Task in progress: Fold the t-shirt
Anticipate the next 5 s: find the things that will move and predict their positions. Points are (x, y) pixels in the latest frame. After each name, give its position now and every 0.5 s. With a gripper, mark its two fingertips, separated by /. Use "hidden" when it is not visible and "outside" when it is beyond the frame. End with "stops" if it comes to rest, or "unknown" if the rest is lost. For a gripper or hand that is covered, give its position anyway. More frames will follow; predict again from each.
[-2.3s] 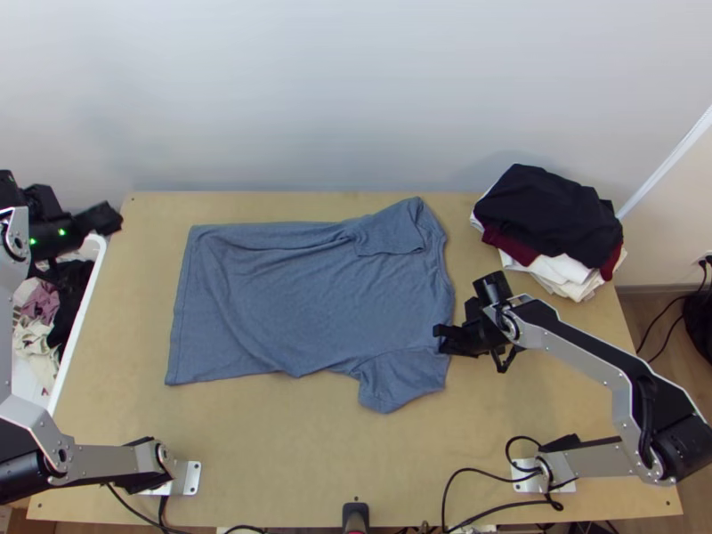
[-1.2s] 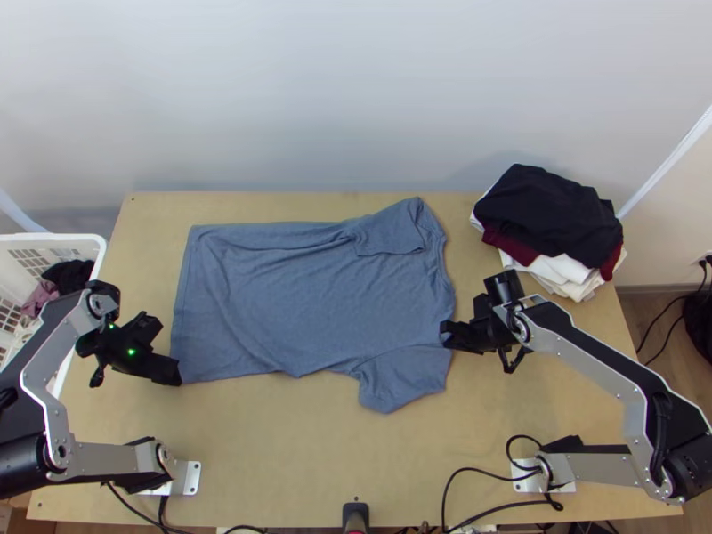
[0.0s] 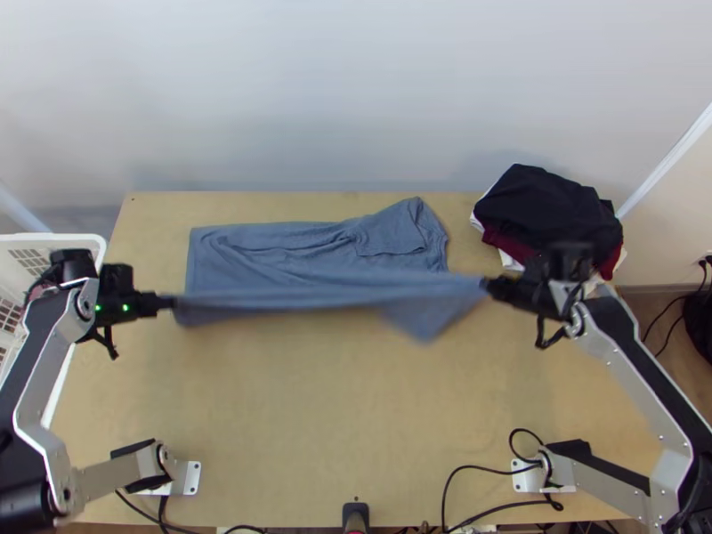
blue t-shirt: (328, 271) (313, 221) (303, 167) (320, 122) (335, 182) (314, 340) (328, 373) (337, 363) (333, 344) (329, 315) (331, 309)
robot's left gripper: (165, 300)/(165, 300) (82, 202)/(131, 189) (22, 106)/(77, 83) outside/(18, 18) outside outside (117, 289)/(149, 282) (145, 266)/(187, 256) (149, 248)/(187, 236) (163, 221)/(187, 214) (179, 226)/(190, 222)
robot's right gripper: (485, 280)/(485, 280) (478, 197)/(509, 202) (519, 54)/(519, 54) outside outside (650, 178)/(650, 178) (505, 246)/(505, 246) (471, 238)/(471, 238) (456, 213)/(456, 213) (453, 199)/(453, 199) (453, 192)/(453, 192)

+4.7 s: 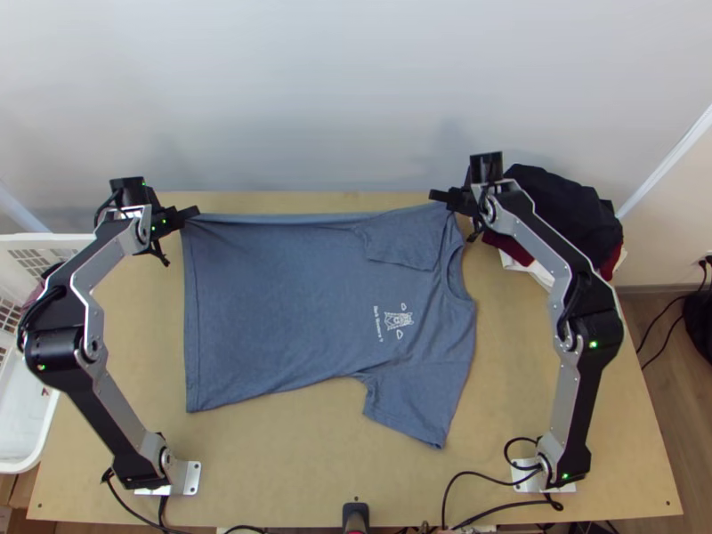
blue t-shirt: (330, 307) (332, 310) (333, 315) (333, 319) stops
robot's left gripper: (179, 214)/(179, 214) (171, 238)/(206, 227) (182, 249)/(182, 249) (168, 263)/(191, 254) (173, 274)/(185, 270) (187, 300)/(187, 300) (171, 287)/(171, 287) (170, 290)/(170, 290) (168, 293)/(168, 293) (169, 300)/(169, 300) (173, 377)/(173, 377)
robot's right gripper: (454, 194)/(454, 194) (451, 197)/(451, 197) (453, 213)/(453, 213) (460, 220)/(460, 220) (466, 233)/(466, 233) (471, 242)/(471, 242) (491, 267)/(491, 267) (483, 363)/(483, 363) (469, 362)/(469, 362) (465, 363)/(465, 363) (463, 362)/(463, 362)

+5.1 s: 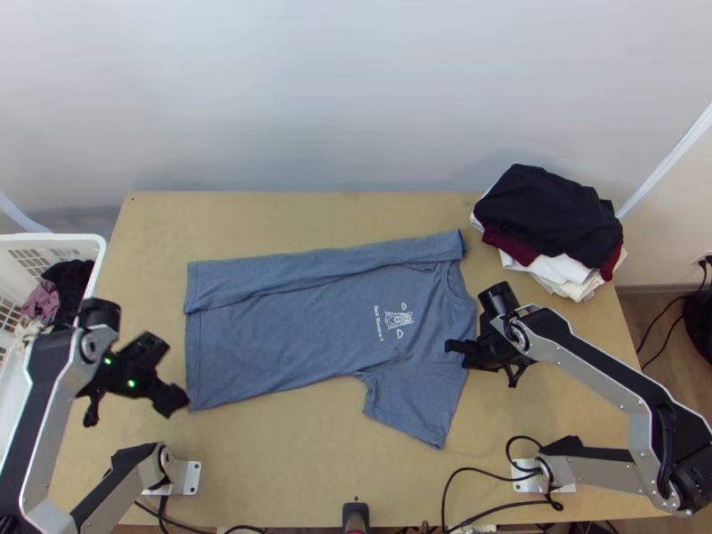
blue t-shirt: (333, 323) (334, 322) (335, 322) (336, 320) (339, 309) (330, 294) (326, 283) stops
robot's left gripper: (176, 391)/(176, 391) (195, 406)/(195, 406) (196, 403)/(196, 403) (171, 387)/(201, 406) (172, 329)/(208, 342) (166, 307)/(203, 315) (170, 270)/(183, 271) (180, 264)/(180, 264) (170, 256)/(170, 256) (168, 264)/(168, 264) (182, 278)/(182, 278)
robot's right gripper: (463, 362)/(463, 362) (461, 363)/(461, 363) (464, 361)/(464, 361) (478, 354)/(478, 354) (463, 322)/(463, 322) (457, 274)/(457, 274) (450, 240)/(450, 240) (446, 225)/(446, 225) (441, 187)/(441, 187) (437, 165)/(437, 165) (456, 147)/(456, 147)

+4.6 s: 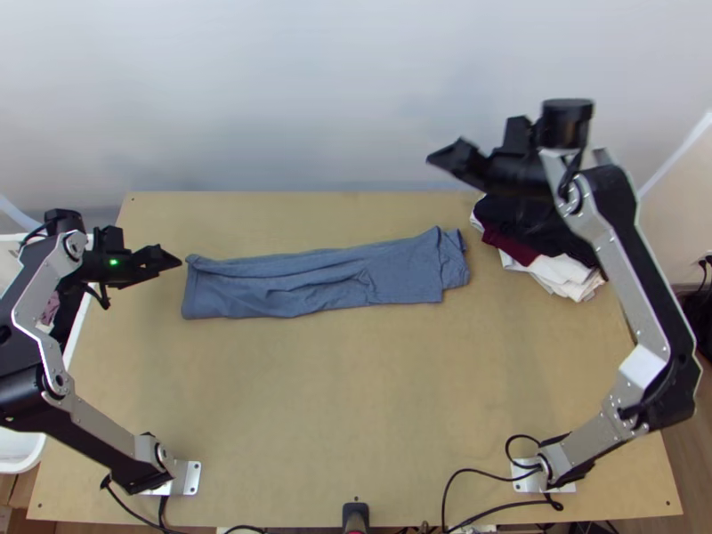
blue t-shirt: (328, 278) (328, 278) (330, 278) (299, 282) (262, 284) (279, 278) (294, 273) (302, 275) (309, 278) stops
robot's left gripper: (172, 266)/(172, 266) (185, 283)/(185, 283) (209, 283)/(209, 283) (182, 290)/(182, 290) (107, 285)/(107, 285) (186, 245)/(186, 245) (264, 238)/(264, 238) (307, 242)/(307, 242) (346, 251)/(346, 251) (363, 230)/(363, 230) (243, 178)/(243, 178)
robot's right gripper: (441, 160)/(441, 160) (457, 144)/(457, 144) (457, 144)/(457, 144) (473, 156)/(473, 156) (484, 178)/(484, 178) (488, 189)/(488, 189) (480, 219)/(480, 219) (497, 226)/(497, 226) (502, 256)/(502, 256) (496, 289)/(496, 289) (425, 288)/(425, 288)

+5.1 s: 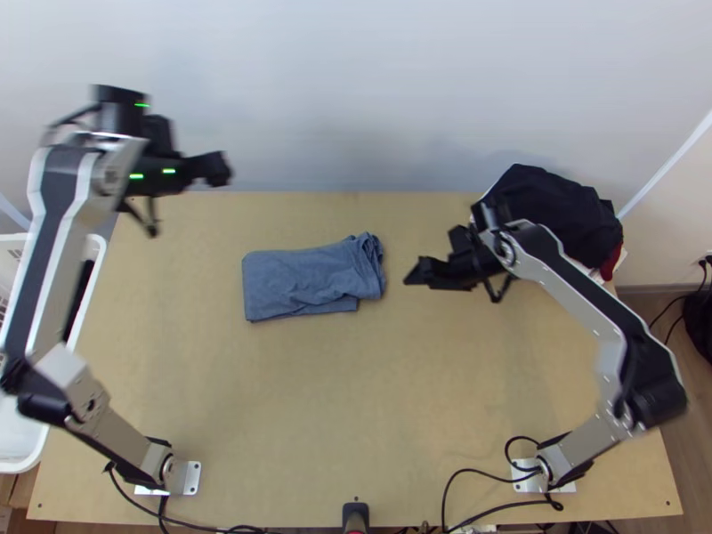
blue t-shirt: (314, 279) (314, 279) (314, 279) (313, 279) (310, 279) (339, 257) (423, 203) (506, 149) (528, 157) (546, 189) (560, 205)
robot's left gripper: (214, 175)/(214, 175) (158, 178)/(158, 178) (118, 182)/(118, 182) (87, 189)/(87, 189) (83, 190)/(83, 190) (78, 187)/(78, 187) (71, 189)/(71, 189) (71, 187)/(71, 187) (74, 186)/(74, 186) (76, 185)/(76, 185) (88, 181)/(88, 181)
robot's right gripper: (414, 281)/(414, 281) (390, 254)/(390, 254) (369, 267)/(369, 267) (366, 266)/(366, 266) (341, 271)/(341, 271) (354, 222)/(354, 222) (462, 117)/(462, 117) (531, 100)/(531, 100) (553, 120)/(553, 120) (588, 169)/(588, 169) (624, 202)/(624, 202)

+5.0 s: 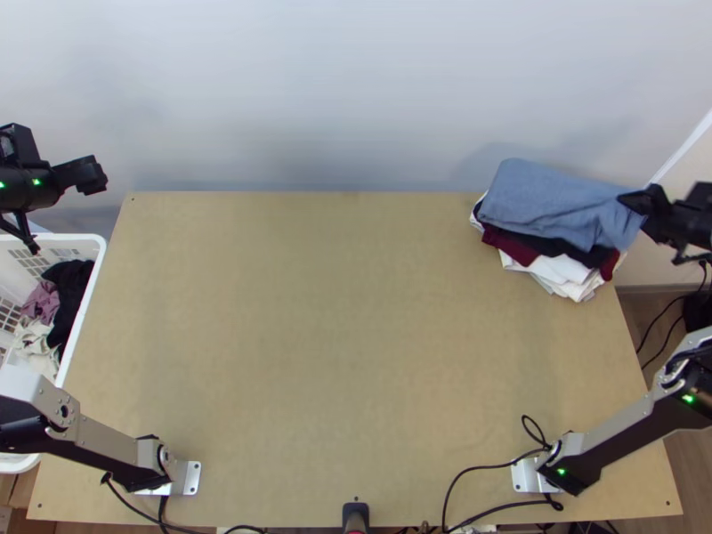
robot's left gripper: (88, 181)/(88, 181) (93, 177)/(93, 177) (93, 173)/(93, 173) (93, 173)/(93, 173) (93, 173)/(93, 173) (89, 173)/(89, 173) (57, 142)/(57, 142) outside (33, 292)/(33, 292) (111, 320)/(111, 320) (117, 324)/(117, 324)
robot's right gripper: (624, 202)/(624, 202) (680, 173)/(680, 173) (601, 194)/(601, 194) (613, 183)/(613, 183) (550, 155)/(550, 155) (544, 169)/(544, 169) (672, 75)/(672, 75) outside (621, 293)/(621, 293) (529, 320)/(529, 320) (529, 320)/(529, 320)

